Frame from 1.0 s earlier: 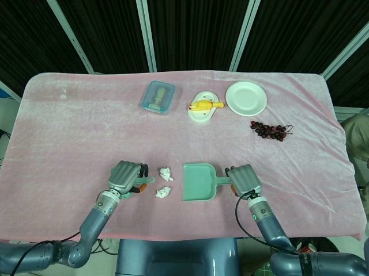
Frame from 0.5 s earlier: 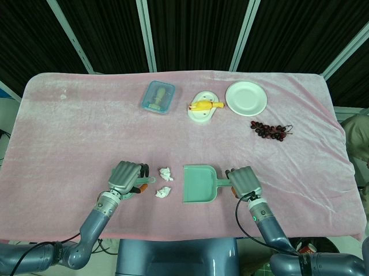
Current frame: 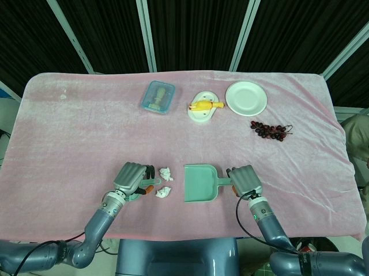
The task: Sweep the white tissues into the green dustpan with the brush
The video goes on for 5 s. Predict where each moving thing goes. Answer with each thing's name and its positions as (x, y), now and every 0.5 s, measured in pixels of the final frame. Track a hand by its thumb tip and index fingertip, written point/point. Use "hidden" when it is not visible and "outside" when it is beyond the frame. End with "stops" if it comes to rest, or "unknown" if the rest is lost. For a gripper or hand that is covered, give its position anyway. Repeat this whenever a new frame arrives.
green hand brush: (134, 184) (146, 185) (166, 184) (201, 182) (182, 176) (180, 176) (200, 181) (206, 179) (185, 168) (152, 154) (143, 154)
green dustpan: (204, 183) (203, 182) (203, 182) (204, 182) (203, 182) (203, 182) (204, 182) (203, 184) (201, 186) (200, 187) (201, 191)
crumpled white tissue: (166, 174) (166, 174) hidden hidden (187, 177) (186, 177) hidden hidden (207, 180) (204, 182) (205, 186)
crumpled white tissue: (163, 192) (163, 192) hidden hidden (186, 191) (186, 191) hidden (205, 194) (203, 195) (201, 197) (204, 201)
left robot hand: (152, 186)/(152, 178) (164, 187)/(164, 179) (184, 186)/(185, 177) (219, 183)/(220, 174) (200, 176)/(200, 167) (198, 177)/(199, 168) (219, 183)/(219, 173) (226, 180)/(226, 171) (204, 169)/(204, 159) (170, 155)/(170, 145) (161, 155)/(161, 146)

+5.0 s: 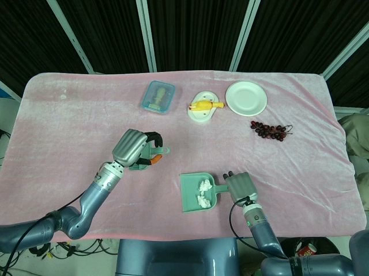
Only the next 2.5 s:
green hand brush: (143, 154) (136, 160) (118, 168) (109, 179) stops
left robot hand: (161, 155)/(161, 146) (154, 163)/(155, 154) (136, 174)/(139, 162) (125, 184)/(133, 166) (123, 182)/(132, 158) (92, 189)/(96, 153)
right robot hand: (231, 193)/(225, 177) (236, 193)/(227, 171) (244, 195)/(235, 167) (247, 193)/(238, 166) (256, 190)/(248, 161) (286, 187)/(286, 150)

